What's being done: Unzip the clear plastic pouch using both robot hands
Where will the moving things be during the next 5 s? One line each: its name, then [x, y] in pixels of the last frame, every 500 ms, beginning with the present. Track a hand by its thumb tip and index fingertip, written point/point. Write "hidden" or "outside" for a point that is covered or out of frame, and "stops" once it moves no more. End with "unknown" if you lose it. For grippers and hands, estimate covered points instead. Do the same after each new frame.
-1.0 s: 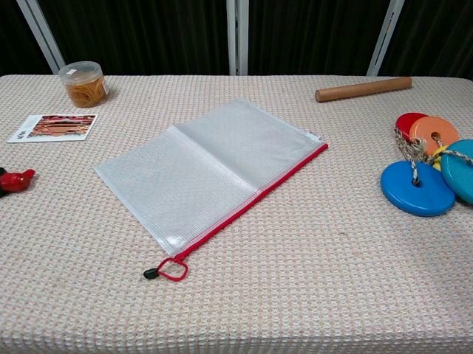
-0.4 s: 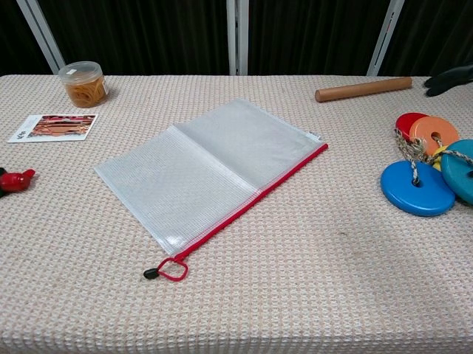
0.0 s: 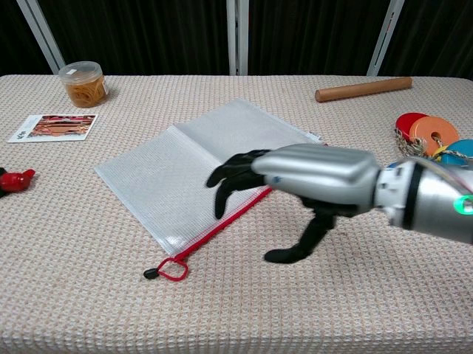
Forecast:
clear mesh pouch with red zipper: [208, 170] [208, 170] [208, 170] [208, 169] [210, 156] [213, 137] [211, 132] [210, 132] [207, 132] [201, 129] [191, 126]
left robot hand: outside outside outside outside outside [76, 145]/[102, 85] [141, 133]/[156, 95] [162, 127]/[166, 108] [159, 120]/[158, 109] [151, 111]/[147, 101] [141, 98]/[136, 88]
right robot hand: [266, 257]/[219, 216] [178, 270]/[146, 247] [175, 265]/[166, 260] [164, 256]/[161, 253] [156, 178]/[154, 176] [149, 89]/[147, 88] [142, 66]/[140, 65] [137, 64]/[136, 62] [152, 70]/[150, 67] [186, 84]/[184, 79] [211, 96]/[208, 91]

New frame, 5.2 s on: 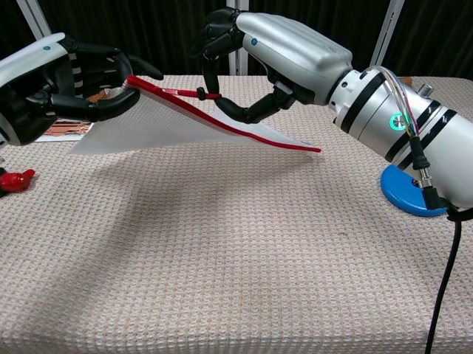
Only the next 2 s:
clear mesh pouch with red zipper: [186, 124] [182, 122] [203, 120] [214, 118] [215, 119]
left robot hand: [137, 92]/[131, 81] [123, 84]/[115, 73] [115, 96]/[106, 85] [112, 102]/[104, 91] [111, 107]/[103, 97]
right robot hand: [218, 100]/[214, 95] [249, 105]/[245, 99] [330, 108]/[327, 102] [381, 114]/[379, 108] [394, 122]/[392, 116]

